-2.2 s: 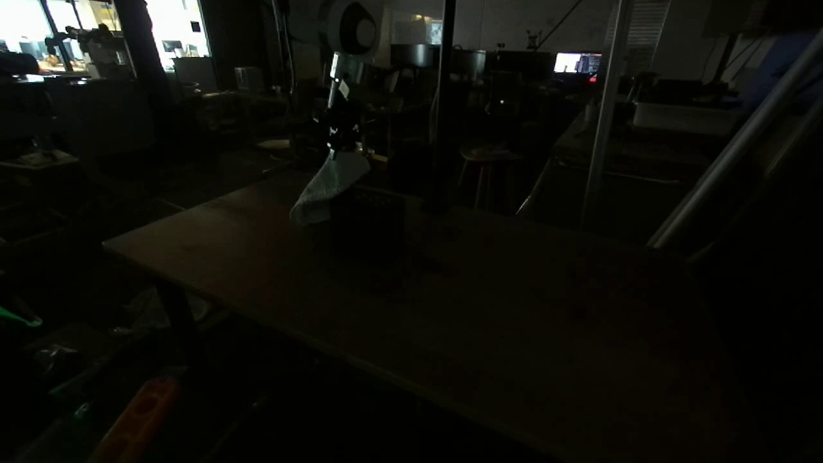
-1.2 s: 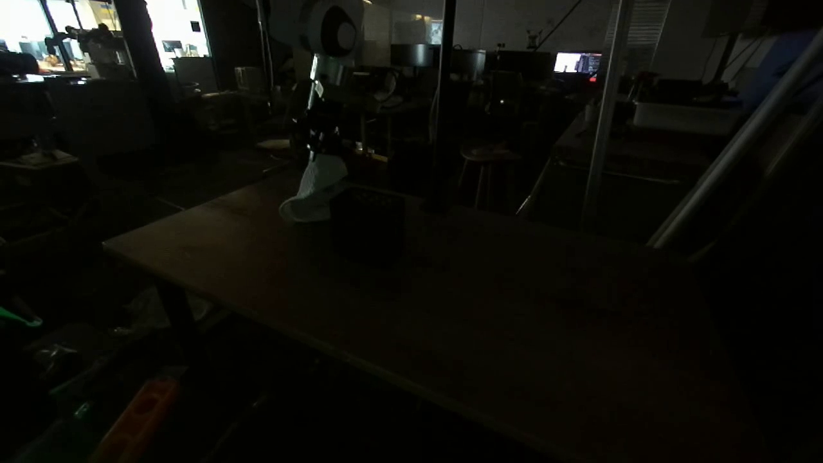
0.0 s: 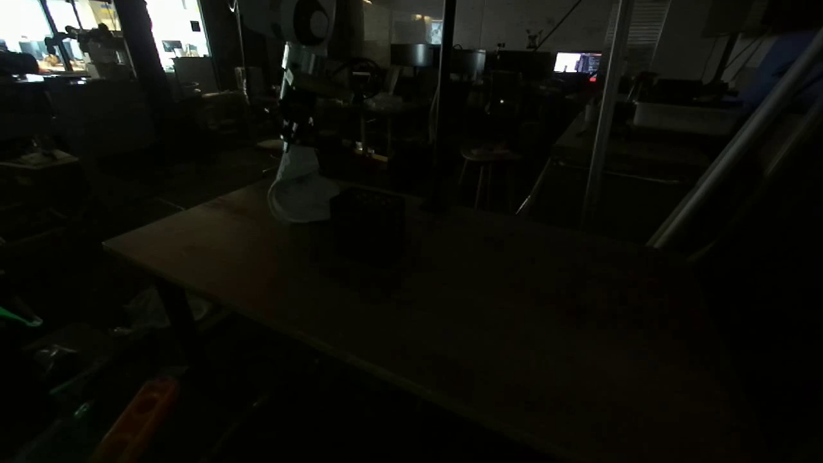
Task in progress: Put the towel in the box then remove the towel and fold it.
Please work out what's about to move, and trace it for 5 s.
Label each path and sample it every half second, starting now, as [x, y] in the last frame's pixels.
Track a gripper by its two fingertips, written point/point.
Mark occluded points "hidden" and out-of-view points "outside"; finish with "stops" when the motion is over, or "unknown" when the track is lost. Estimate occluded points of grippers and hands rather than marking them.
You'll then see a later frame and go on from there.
light blue towel: [302, 190] [277, 189] [252, 189] [233, 190] [241, 204] [249, 217] [255, 226] stops
gripper: [291, 154]/[289, 153] [260, 146]/[258, 146] [221, 142]/[219, 142] [212, 145]/[209, 145] [240, 169]/[238, 169] [269, 193]/[263, 192] [268, 211]/[237, 204] [274, 197]/[234, 189] [280, 178]/[241, 173] [284, 190]/[248, 186] [282, 196]/[249, 192]

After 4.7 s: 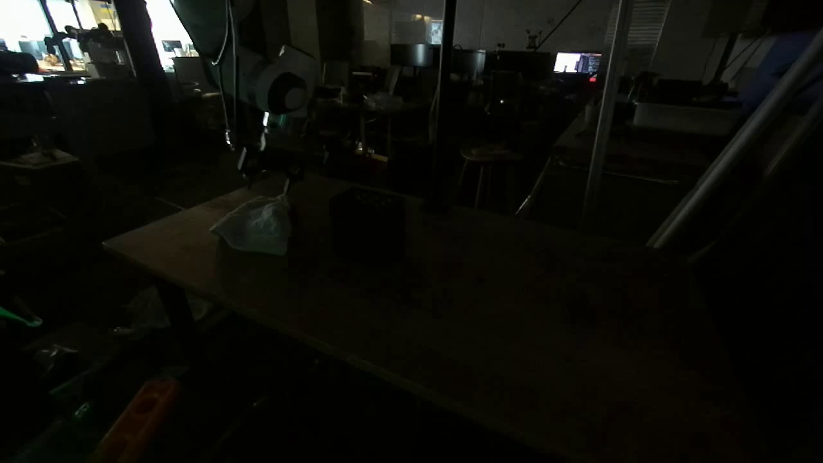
light blue towel: [255, 226] [255, 226] [255, 226] [254, 227] [253, 227] [254, 222] [257, 217] [257, 217] [257, 215] [257, 209] [257, 204]
gripper: [285, 193]/[250, 190] [280, 197]/[247, 193] [276, 205]/[245, 201] [264, 207]/[248, 205] [249, 206]/[248, 206] [256, 190]/[255, 190] [262, 172]/[261, 172] [257, 177]/[255, 177] [257, 173]/[256, 173] [259, 163]/[258, 163] [253, 152]/[252, 152]

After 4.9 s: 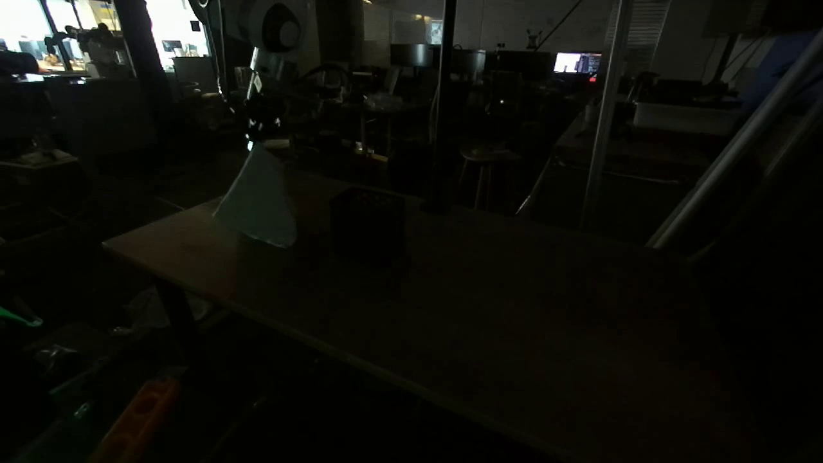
light blue towel: [257, 203] [256, 204] [254, 201] [248, 193] [235, 176] [219, 160] [203, 154] [183, 152] [198, 162] [236, 184] [244, 197]
gripper: [254, 152]/[253, 152] [250, 153]/[249, 152] [245, 148]/[244, 147] [236, 141]/[235, 141] [219, 120]/[217, 120] [203, 98]/[202, 98] [189, 96]/[187, 95] [162, 94]/[160, 94] [183, 106]/[181, 105] [240, 154]/[239, 154] [263, 191]/[262, 191]

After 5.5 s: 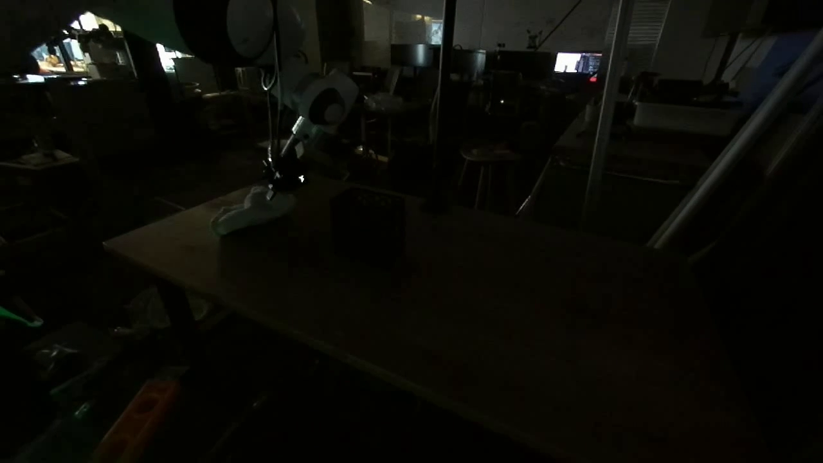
light blue towel: [253, 210] [263, 214] [270, 216] stops
gripper: [271, 201]/[271, 201] [301, 201]/[299, 200] [298, 209]/[277, 201] [297, 187]/[261, 174] [271, 165]/[243, 157] [245, 166]/[240, 165] [281, 185]/[280, 185] [266, 187]/[265, 187] [267, 192]/[267, 192] [295, 192]/[295, 192] [297, 192]/[297, 192]

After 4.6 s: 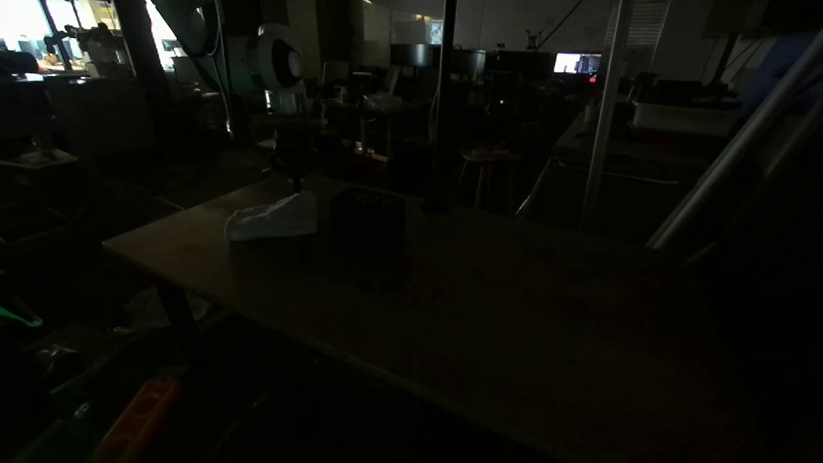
light blue towel: [275, 217] [275, 217] [275, 217] [275, 218] [274, 219] [275, 220] [271, 228] [266, 238] stops
gripper: [299, 193]/[299, 193] [295, 190]/[294, 190] [284, 194]/[284, 194] [283, 210]/[283, 210] [282, 216]/[281, 216] [280, 215]/[280, 215] [271, 222]/[270, 222] [263, 231]/[262, 231] [262, 225]/[262, 225] [261, 228]/[261, 228] [265, 234]/[265, 234]

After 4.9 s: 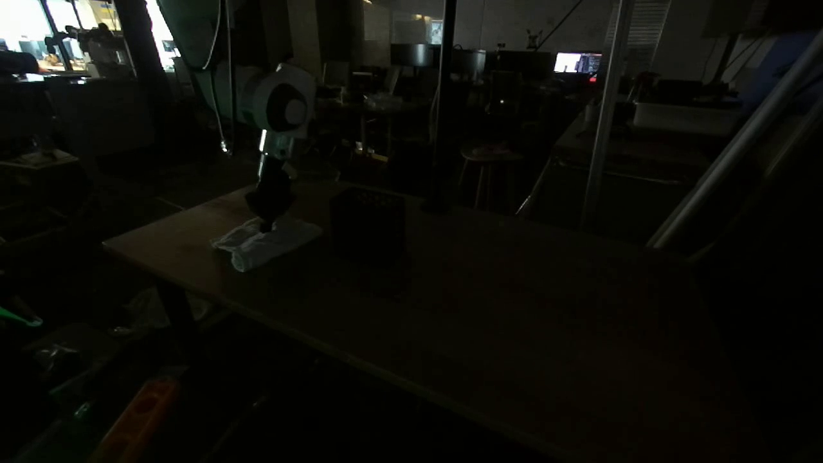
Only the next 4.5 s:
light blue towel: [265, 240] [269, 240] [275, 233] [276, 226] stops
gripper: [265, 234]/[264, 234] [270, 235]/[269, 235] [278, 229]/[278, 229] [279, 221]/[279, 221] [283, 212]/[283, 212] [262, 185]/[261, 185] [225, 135]/[224, 135] [183, 85]/[171, 82] [180, 86]/[163, 82] [180, 86]/[164, 82]

